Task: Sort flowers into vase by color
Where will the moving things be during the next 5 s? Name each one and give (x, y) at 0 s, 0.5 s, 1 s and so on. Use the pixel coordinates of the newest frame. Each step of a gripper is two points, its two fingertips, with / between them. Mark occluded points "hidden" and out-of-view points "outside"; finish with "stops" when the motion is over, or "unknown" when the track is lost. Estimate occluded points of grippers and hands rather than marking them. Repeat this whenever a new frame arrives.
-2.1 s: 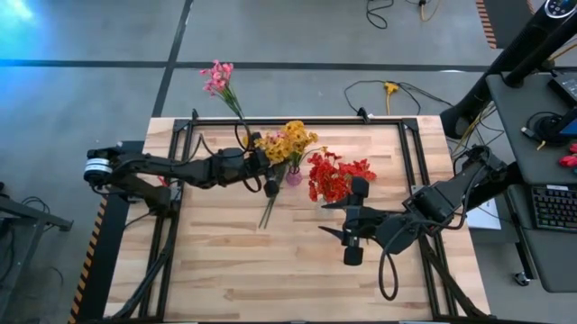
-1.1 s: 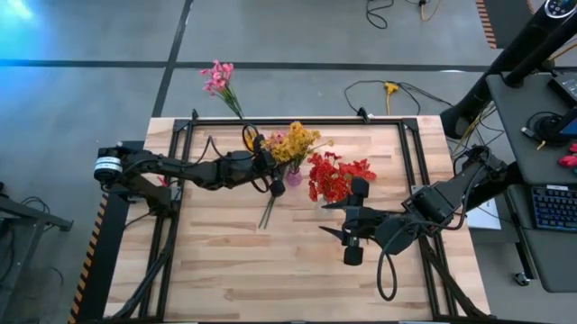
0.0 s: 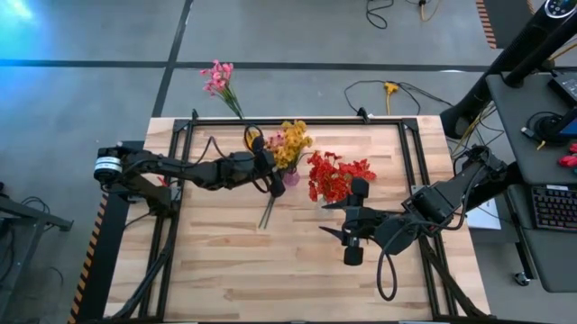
robot's left gripper: (290, 154)/(294, 163) (282, 158)/(287, 172) (265, 162)/(270, 175) (255, 180)/(260, 193) (264, 189)/(269, 199) (267, 184)/(273, 194) (271, 189)/(276, 199) (269, 191)/(272, 195) (265, 190)/(266, 193) (256, 192)/(258, 195) (254, 194)/(259, 205)
robot's right gripper: (320, 226)/(322, 209) (320, 226)/(322, 209) (328, 244)/(328, 228) (337, 239)/(340, 224) stops

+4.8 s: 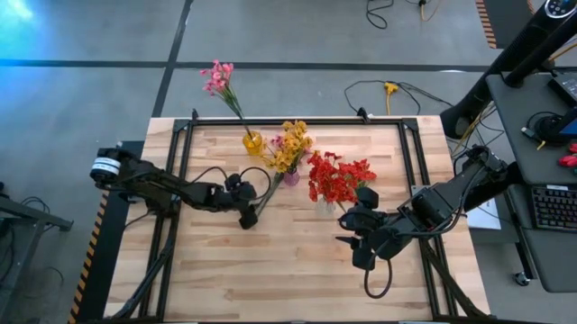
yellow flower bunch: (288, 149) (288, 149) (288, 149) (294, 159) (299, 169) stops
light pink flower bunch: (280, 169) (280, 169) (280, 169) (284, 171) (287, 173) (287, 171) (280, 166) (276, 159) (269, 144) (268, 133) (268, 123)
robot's left gripper: (255, 194)/(259, 204) (255, 193)/(259, 204) (260, 193)/(264, 205) (260, 196)/(262, 202) (259, 198)/(260, 198) (255, 194)/(255, 194) (252, 191)/(252, 191) (248, 186)/(248, 186) (244, 177)/(244, 178) (240, 170)/(240, 170) (242, 167)/(242, 167)

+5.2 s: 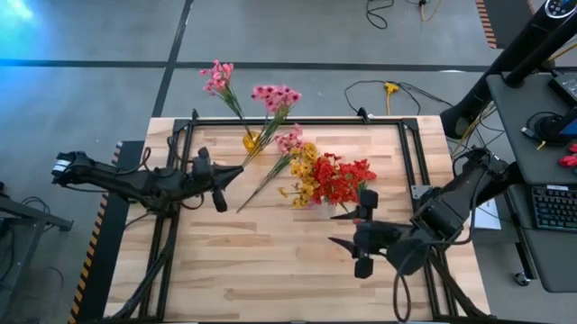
light pink flower bunch: (268, 120) (259, 152) (251, 184) (270, 231) (301, 225) (315, 238) (323, 229) (314, 226) (300, 226) (287, 225) (282, 223)
robot's left gripper: (242, 168)/(242, 168) (242, 186)/(242, 186) (254, 210)/(254, 210) (268, 229)/(268, 229) (286, 230)/(286, 231) (286, 227)/(287, 231) (280, 210)/(286, 228) (277, 226)/(274, 243) (288, 229)/(286, 247) (305, 229)/(304, 247) (305, 233)/(306, 235)
robot's right gripper: (328, 235)/(330, 218) (314, 248)/(315, 231) (294, 251)/(295, 234) (284, 243)/(285, 226) (283, 244)/(282, 227) (283, 236)/(283, 235) (288, 232)/(288, 232) (305, 231)/(305, 231) (295, 244)/(295, 244) stops

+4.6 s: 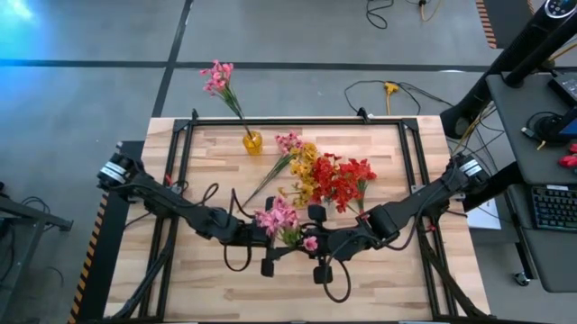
light pink flower bunch: (284, 225) (282, 222) (274, 216) (250, 191) (231, 150) (231, 128) (231, 110) (229, 109) (227, 107) (227, 105) (232, 109)
robot's left gripper: (306, 229)/(305, 246) (305, 233)/(306, 234) (299, 231)/(299, 231) (273, 203)/(273, 203) (257, 158)/(257, 158) (251, 132)/(251, 132) (254, 117)/(254, 117) (254, 112)/(254, 112) (247, 112)/(247, 112) (249, 114)/(249, 114) (253, 119)/(253, 119)
robot's right gripper: (291, 247)/(291, 247) (291, 245)/(291, 243) (297, 249)/(296, 234) (310, 244)/(310, 228) (313, 237)/(312, 221) (318, 233)/(317, 217) (323, 228)/(323, 213) stops

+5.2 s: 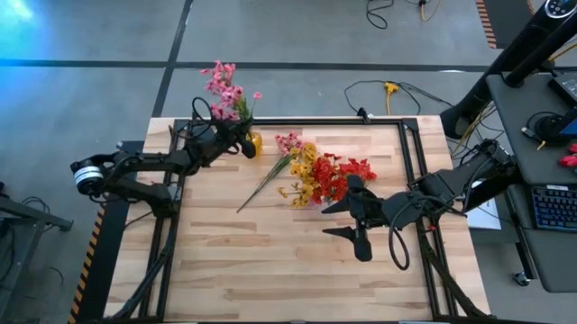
light pink flower bunch: (234, 112) (236, 113) (236, 114) (234, 116) (233, 121) (235, 127) (241, 132) (254, 140) stops
robot's left gripper: (253, 119)/(253, 119) (252, 117)/(254, 119) (250, 117)/(256, 123) (245, 122)/(251, 129) (242, 131)/(248, 138) (234, 134)/(240, 141) (225, 147)/(231, 153) (225, 157)/(230, 163) (233, 176)/(237, 182) (247, 188)/(251, 196) (255, 186)/(260, 194)
robot's right gripper: (322, 229)/(322, 214) (322, 229)/(322, 214) (322, 229)/(322, 214) (322, 229)/(322, 214) (323, 229)/(322, 214) (323, 230)/(323, 214) (323, 230)/(323, 214) (323, 230)/(323, 214) (324, 230)/(323, 214) (330, 244)/(328, 229) (338, 252)/(335, 237)

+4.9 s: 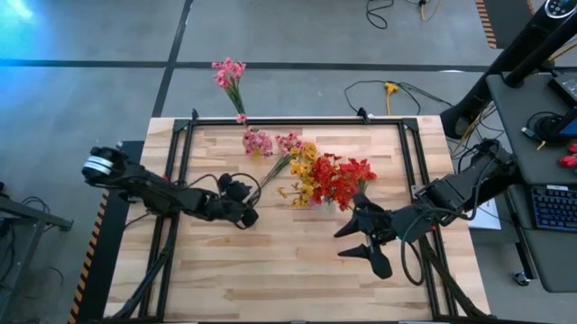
pink flower bunch: (277, 166) (277, 166) (280, 167) (285, 168) (285, 167) (286, 164) (285, 161) (284, 157) (285, 151) (283, 143) (277, 132)
robot's left gripper: (253, 188)/(258, 195) (258, 182)/(263, 190) (262, 184)/(265, 189) (263, 186)/(263, 186) (264, 185)/(264, 185) (260, 185)/(260, 185) (254, 191)/(254, 191) (249, 184)/(249, 184) (245, 172)/(245, 172) (240, 165)/(240, 165) (228, 155)/(228, 155)
robot's right gripper: (338, 252)/(335, 237) (338, 252)/(335, 236) (338, 252)/(336, 236) (338, 252)/(336, 236) (338, 252)/(335, 236) (338, 252)/(335, 236) (338, 252)/(335, 236) (338, 251)/(335, 236) (338, 251)/(335, 236) (336, 245)/(334, 229) (332, 236)/(331, 220)

